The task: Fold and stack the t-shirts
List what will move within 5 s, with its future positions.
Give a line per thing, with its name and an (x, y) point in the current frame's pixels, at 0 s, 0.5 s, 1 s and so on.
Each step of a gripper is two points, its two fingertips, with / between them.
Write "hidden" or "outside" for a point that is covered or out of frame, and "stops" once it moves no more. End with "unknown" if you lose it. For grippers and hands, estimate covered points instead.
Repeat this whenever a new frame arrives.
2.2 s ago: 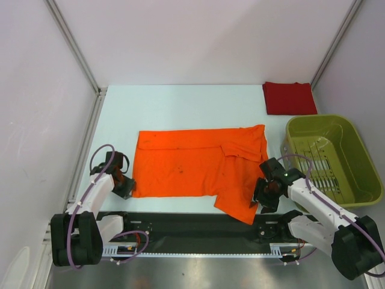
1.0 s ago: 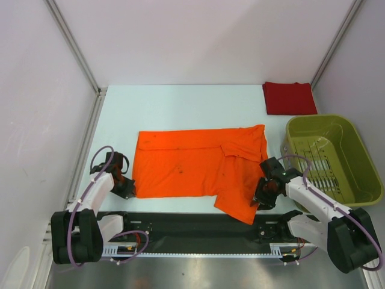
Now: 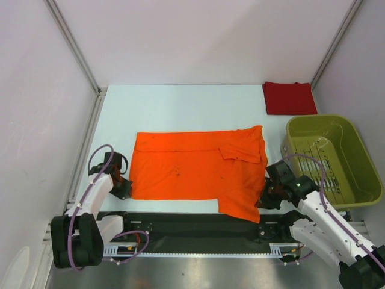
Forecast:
orange t-shirt: (202, 169) (200, 160) (202, 152) (202, 151) (202, 151) (201, 152) (200, 159) (200, 165) (199, 165) (200, 160) (199, 156)
robot's left gripper: (129, 196)/(129, 196) (128, 180)/(128, 180) (137, 165)/(137, 165) (134, 155)/(134, 155) (135, 153)/(135, 153) (132, 150)/(132, 150) (130, 177)/(130, 177) (127, 192)/(127, 192) (126, 194)/(126, 194) (126, 184)/(126, 184) (128, 168)/(128, 168)
robot's right gripper: (257, 205)/(257, 205) (256, 171)/(256, 171) (262, 150)/(262, 150) (258, 145)/(258, 145) (257, 144)/(257, 144) (258, 152)/(258, 152) (260, 188)/(260, 188) (257, 208)/(257, 208) (257, 205)/(257, 205) (259, 179)/(259, 179) (260, 160)/(260, 160)

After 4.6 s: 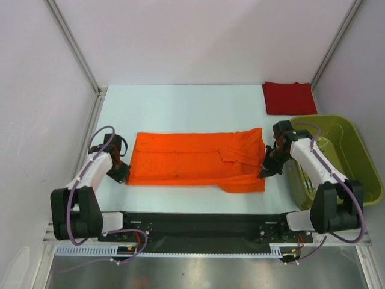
robot's left gripper: (126, 181)/(126, 181) (128, 165)/(128, 165) (130, 159)/(130, 159) (131, 160)/(133, 158) (118, 151)/(129, 143) (136, 176)/(144, 167) (135, 177)/(140, 169) (138, 166)/(144, 160) stops
robot's right gripper: (259, 177)/(259, 177) (260, 159)/(260, 159) (259, 155)/(259, 155) (260, 157)/(260, 157) (260, 143)/(271, 147) (257, 171)/(265, 173) (249, 170)/(257, 172) (214, 164)/(216, 164) (216, 159)/(216, 159) (215, 146)/(215, 146) (217, 162)/(217, 162)

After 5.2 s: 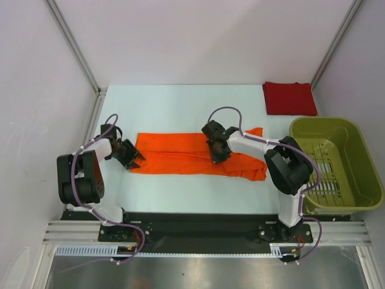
orange t-shirt: (200, 154) (200, 154) (199, 154) (199, 154) (197, 154) (194, 154) (190, 155) stops
robot's left gripper: (139, 166)/(145, 160) (139, 166)/(144, 160) (137, 167)/(144, 159) (126, 177)/(135, 167) (131, 171)/(131, 171) (121, 169)/(121, 169) stops
robot's right gripper: (218, 162)/(218, 162) (220, 156)/(220, 156) (218, 149)/(220, 149) (233, 132)/(243, 132) (245, 143)/(256, 145) (247, 173)/(254, 174) (245, 177)/(249, 177) (251, 170)/(251, 170) (253, 167)/(257, 167) (251, 176)/(257, 177) (251, 178)/(251, 178)

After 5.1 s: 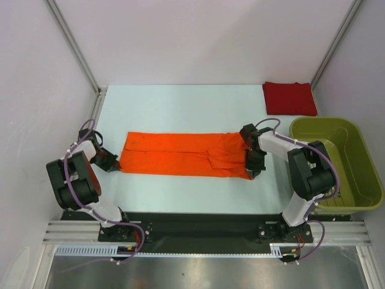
orange t-shirt: (190, 154) (191, 156) (192, 151) (190, 143) (195, 146) (200, 151) (198, 155) (198, 155) (198, 155) (199, 156) (200, 158)
robot's left gripper: (120, 169)/(120, 169) (119, 169)/(119, 169) (122, 172)/(122, 172) (135, 178)/(135, 178) (167, 200)/(167, 200) (184, 212)/(192, 211) (187, 184)/(197, 185) (155, 169)/(166, 168) (155, 182)/(165, 178) (164, 190)/(164, 190) (168, 200)/(168, 200)
robot's right gripper: (253, 178)/(253, 178) (262, 177)/(262, 177) (261, 166)/(261, 166) (257, 131)/(258, 131) (246, 110)/(247, 110) (240, 105)/(246, 104) (246, 106)/(259, 108) (233, 113)/(242, 118) (236, 113)/(243, 120) (239, 107)/(243, 112) (237, 107)/(237, 107)

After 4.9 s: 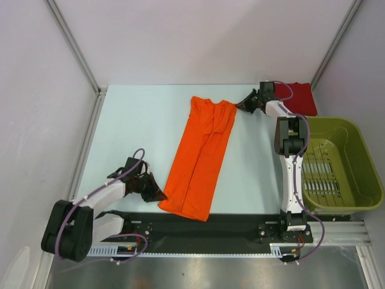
robot's left gripper: (166, 198)/(166, 198) (162, 191)/(170, 186) (173, 135)/(182, 133) (185, 107)/(192, 105) (194, 110)/(199, 108) (191, 106)/(191, 106) (180, 104)/(187, 102) (190, 120)/(196, 120) (196, 138)/(201, 138) (196, 139)/(202, 139) (198, 142)/(204, 141)
robot's right gripper: (237, 107)/(237, 107) (235, 103)/(240, 107) (247, 109)/(256, 117) (241, 119)/(249, 127) (242, 123)/(251, 130) (234, 122)/(241, 129) (216, 126)/(222, 133) (214, 124)/(216, 126) (211, 134)/(211, 134) stops

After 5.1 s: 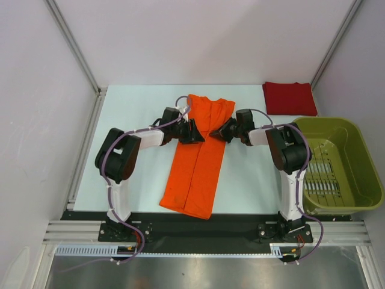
orange t-shirt: (199, 157) (199, 157) (199, 157) (199, 157) (199, 157) (199, 157) (199, 157) (199, 157) (201, 155) (204, 144) (203, 137)
robot's left gripper: (199, 142)/(205, 141) (200, 142)/(205, 141) (194, 143)/(201, 142) (159, 173)/(171, 171) (154, 198)/(165, 192) (157, 201)/(167, 197) (161, 202)/(167, 199) (164, 202)/(164, 201) (174, 209)/(174, 209) (185, 164)/(185, 164) (182, 138)/(182, 138)
robot's right gripper: (210, 135)/(210, 135) (208, 134)/(208, 134) (218, 128)/(223, 132) (215, 190)/(225, 194) (212, 208)/(220, 212) (205, 214)/(212, 219) (203, 212)/(208, 216) (207, 215)/(207, 215) (220, 211)/(220, 211) (231, 174)/(231, 174) (225, 144)/(225, 144)

